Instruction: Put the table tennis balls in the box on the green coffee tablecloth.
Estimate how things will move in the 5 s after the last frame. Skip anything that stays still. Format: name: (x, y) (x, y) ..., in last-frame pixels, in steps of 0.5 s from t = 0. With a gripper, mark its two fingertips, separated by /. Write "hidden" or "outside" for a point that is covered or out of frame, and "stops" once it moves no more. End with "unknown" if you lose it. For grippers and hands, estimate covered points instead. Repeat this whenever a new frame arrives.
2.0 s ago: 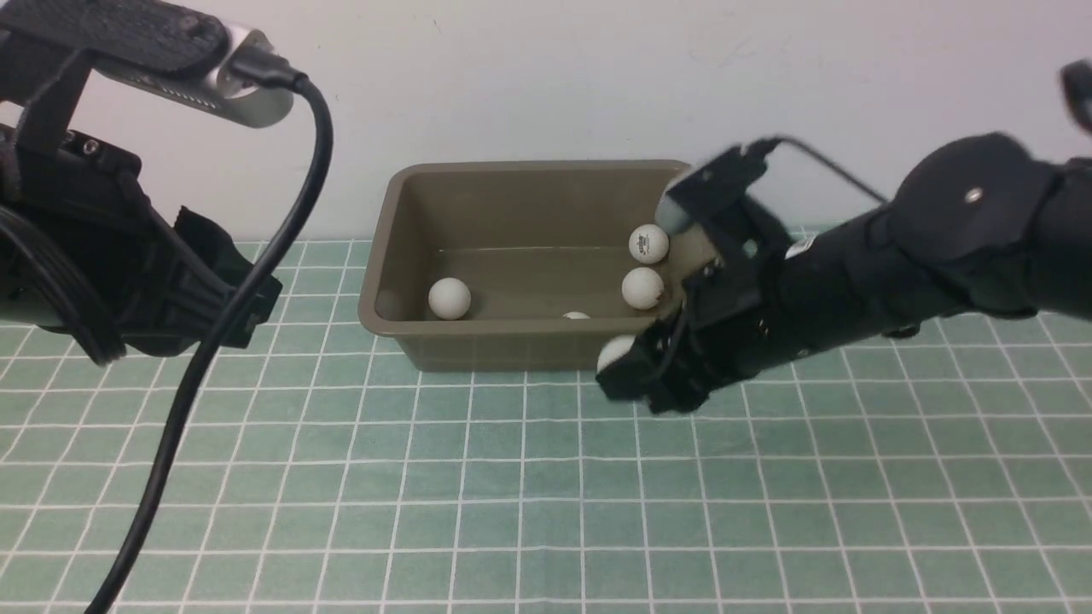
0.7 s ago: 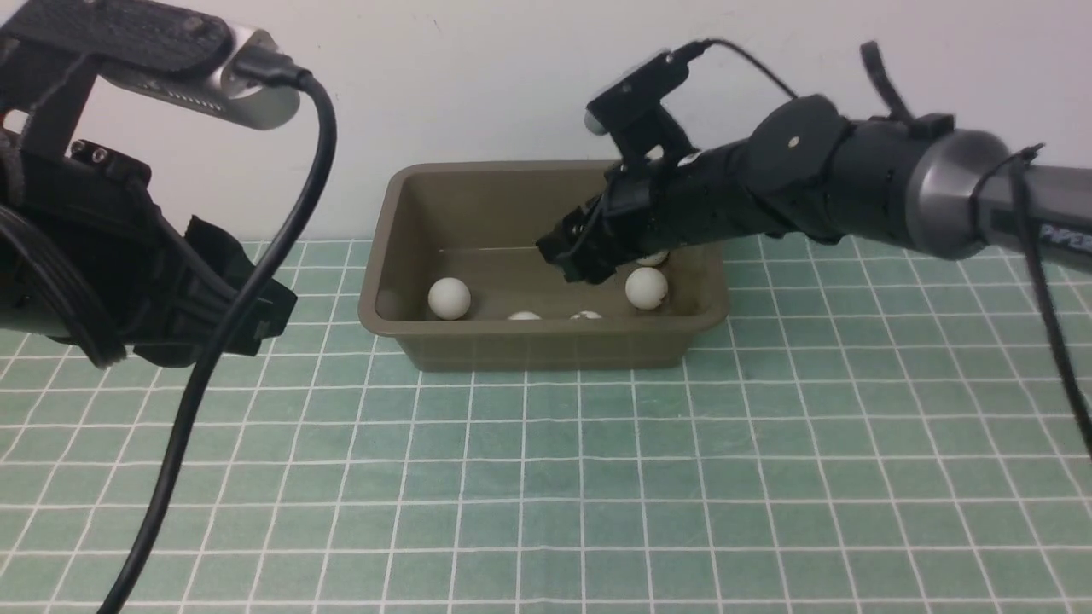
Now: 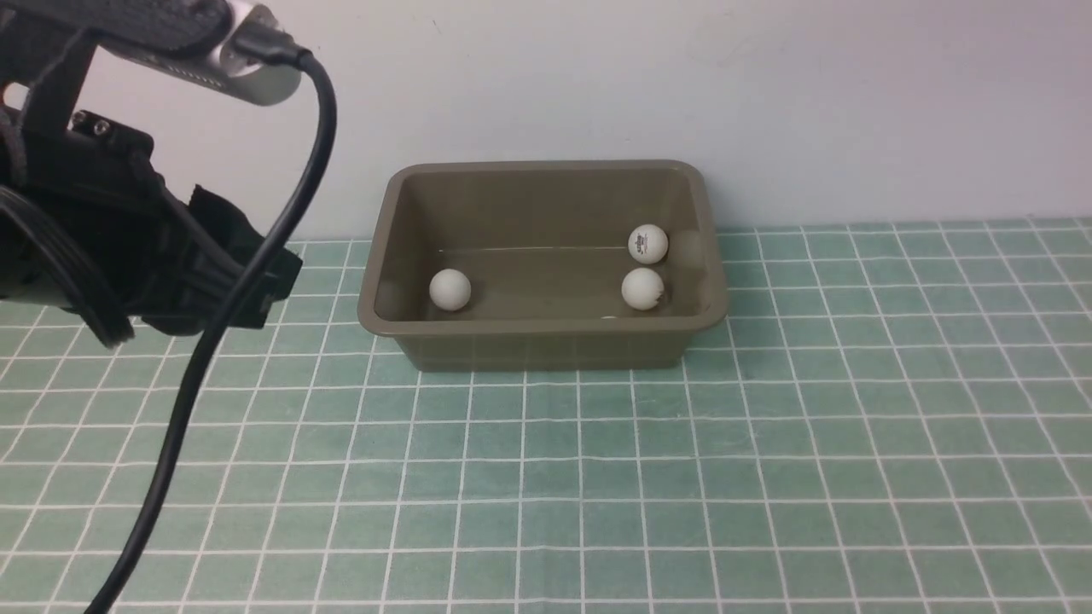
white table tennis ball: (609, 336) (589, 333) (574, 331) (578, 331) (581, 331) stops
robot's left gripper: (245, 245)/(288, 265) (248, 227)/(291, 248) (248, 226)/(291, 248) (249, 224)/(293, 245) (256, 218)/(299, 239) (280, 228)/(322, 247) (286, 230)/(327, 250) (321, 231)/(360, 251) (332, 224)/(371, 244) (343, 223)/(382, 243) (354, 209)/(393, 228)
robot's right gripper: outside outside outside outside (1090, 398)/outside outside outside outside outside outside outside

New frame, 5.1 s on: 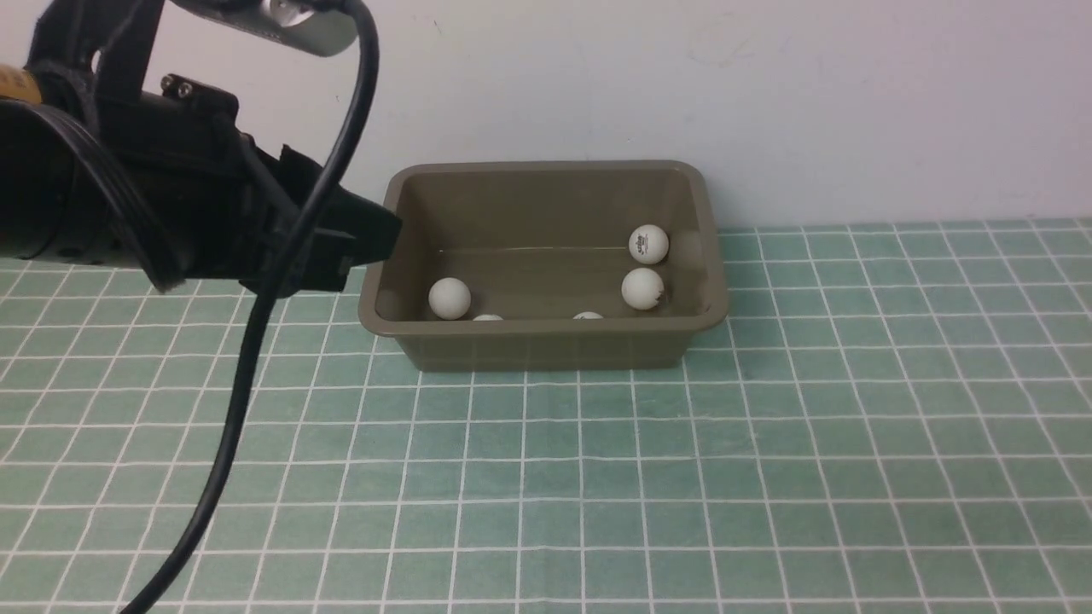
robot's left gripper: (359, 196)/(399, 213) (392, 186)/(431, 197) (326, 209)/(363, 232) (57, 462)/(106, 468) (11, 545)/(67, 549) (8, 545)/(65, 549) (14, 584)/(69, 586) outside stops

